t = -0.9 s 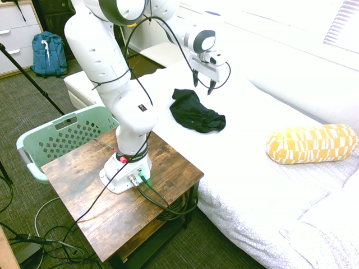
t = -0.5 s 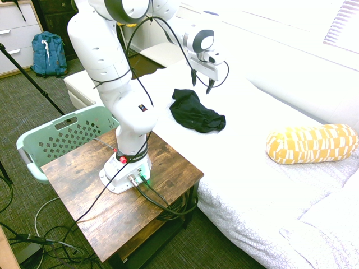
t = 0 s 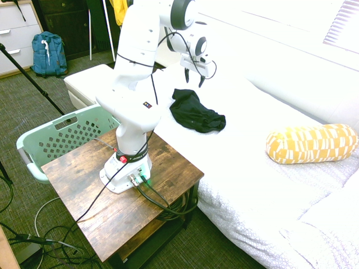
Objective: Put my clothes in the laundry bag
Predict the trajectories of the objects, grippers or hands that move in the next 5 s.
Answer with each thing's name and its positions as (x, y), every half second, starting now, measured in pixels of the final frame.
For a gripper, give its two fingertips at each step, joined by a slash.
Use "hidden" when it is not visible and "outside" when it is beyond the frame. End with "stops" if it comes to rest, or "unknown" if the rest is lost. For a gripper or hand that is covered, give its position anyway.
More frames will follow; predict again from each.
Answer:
black garment: (195, 113) (195, 113) (195, 113) (193, 113) (192, 113) (192, 112) (191, 110) (186, 99) (165, 86) (116, 94) (64, 138)
robot gripper: (187, 83)/(200, 87) (186, 99)/(198, 104) (188, 118)/(199, 123) (185, 115)/(194, 120) (185, 112)/(192, 117) (185, 110)/(191, 114) (186, 103)/(191, 105) (182, 84)/(186, 85) (158, 71)/(163, 72) (111, 76)/(116, 76) (63, 112)/(70, 111)

